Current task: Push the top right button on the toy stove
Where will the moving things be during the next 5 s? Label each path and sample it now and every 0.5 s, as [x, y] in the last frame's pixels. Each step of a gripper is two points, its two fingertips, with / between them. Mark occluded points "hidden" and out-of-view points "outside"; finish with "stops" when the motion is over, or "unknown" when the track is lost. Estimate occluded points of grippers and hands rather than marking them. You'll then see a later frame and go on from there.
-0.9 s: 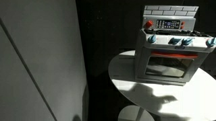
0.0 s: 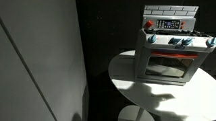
black robot gripper: outside outside outside outside outside [204, 14]/[215, 12] [197, 18]/[212, 17] [193, 21]/[210, 20] [189, 22]/[206, 23] [186, 23]/[203, 24] [184, 23]/[202, 25]

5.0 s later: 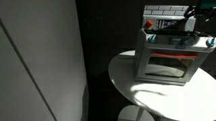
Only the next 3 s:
black robot gripper: [184, 23]/[202, 25] [184, 23]/[201, 26] [183, 23]/[200, 26] [183, 23]/[200, 26] [185, 23]/[202, 25] [193, 22]/[209, 23] [203, 22]/[214, 22]

